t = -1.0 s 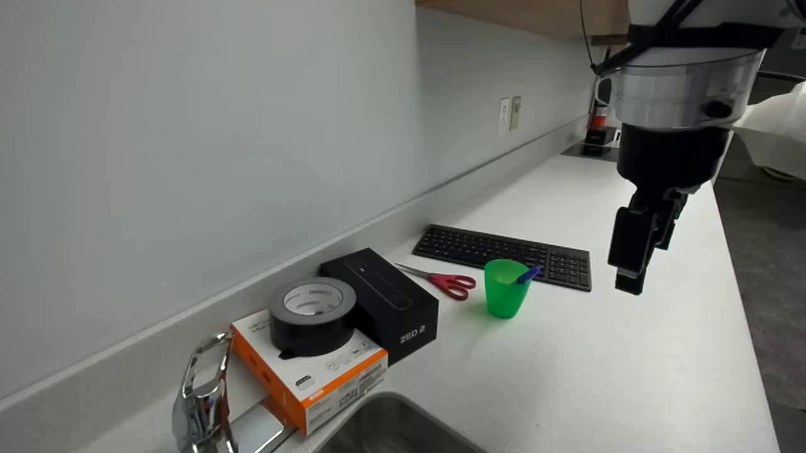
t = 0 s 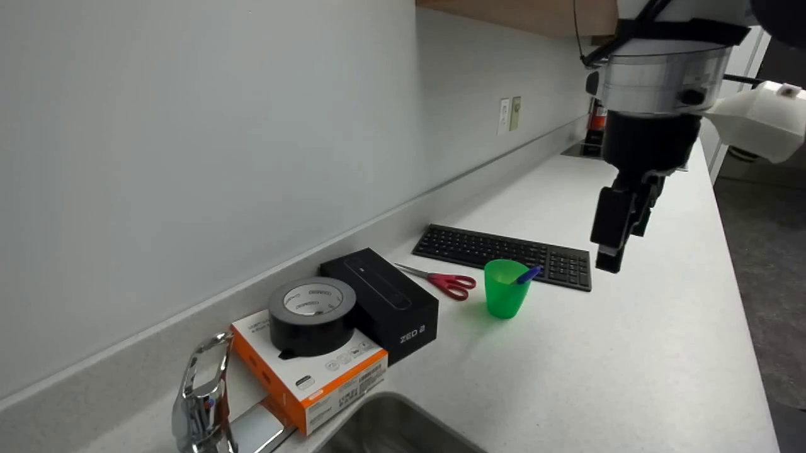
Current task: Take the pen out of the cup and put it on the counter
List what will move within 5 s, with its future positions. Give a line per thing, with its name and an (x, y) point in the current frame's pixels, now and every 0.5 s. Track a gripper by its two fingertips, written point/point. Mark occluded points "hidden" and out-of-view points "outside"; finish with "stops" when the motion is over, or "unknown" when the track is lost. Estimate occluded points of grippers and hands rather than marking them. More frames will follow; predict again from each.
gray pen with blue cap: (516, 283) (516, 283) (516, 283) (516, 283) (516, 283) (516, 283) (514, 272) (502, 290) (487, 314) (482, 332) (479, 348)
black robot gripper: (607, 268)/(636, 234) (548, 252)/(578, 231) (534, 253)/(566, 234) (533, 276)/(563, 252) (529, 280)/(558, 259) (530, 277)/(540, 270) (528, 265)/(535, 260) (520, 287)/(526, 280) (511, 314)/(516, 306) (502, 339)/(509, 329) (493, 365)/(502, 351)

